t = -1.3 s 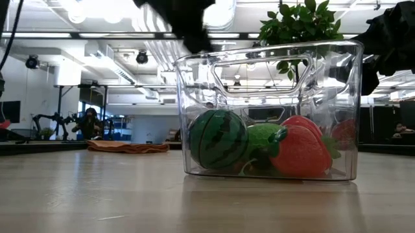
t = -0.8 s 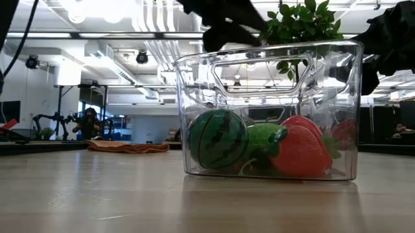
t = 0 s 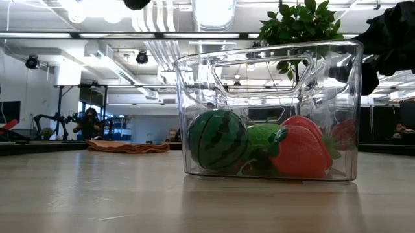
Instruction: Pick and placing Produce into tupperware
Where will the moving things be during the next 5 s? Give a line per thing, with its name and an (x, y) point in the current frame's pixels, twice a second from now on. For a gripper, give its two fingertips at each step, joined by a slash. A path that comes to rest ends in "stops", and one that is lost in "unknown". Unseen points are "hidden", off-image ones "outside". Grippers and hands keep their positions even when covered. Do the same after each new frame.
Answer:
robot's left gripper: outside (125, 26)/outside (89, 26)/(72, 1) (89, 27)/(74, 6) (93, 33)/(82, 15) (96, 35)/(85, 18) stops
robot's right gripper: (332, 51)/(323, 73) (332, 51)/(323, 73) (332, 52)/(323, 73) (332, 51)/(323, 73) (332, 52)/(323, 72) outside/(324, 32) (331, 25)/(320, 56) (326, 51)/(317, 72) (326, 64)/(317, 80) stops

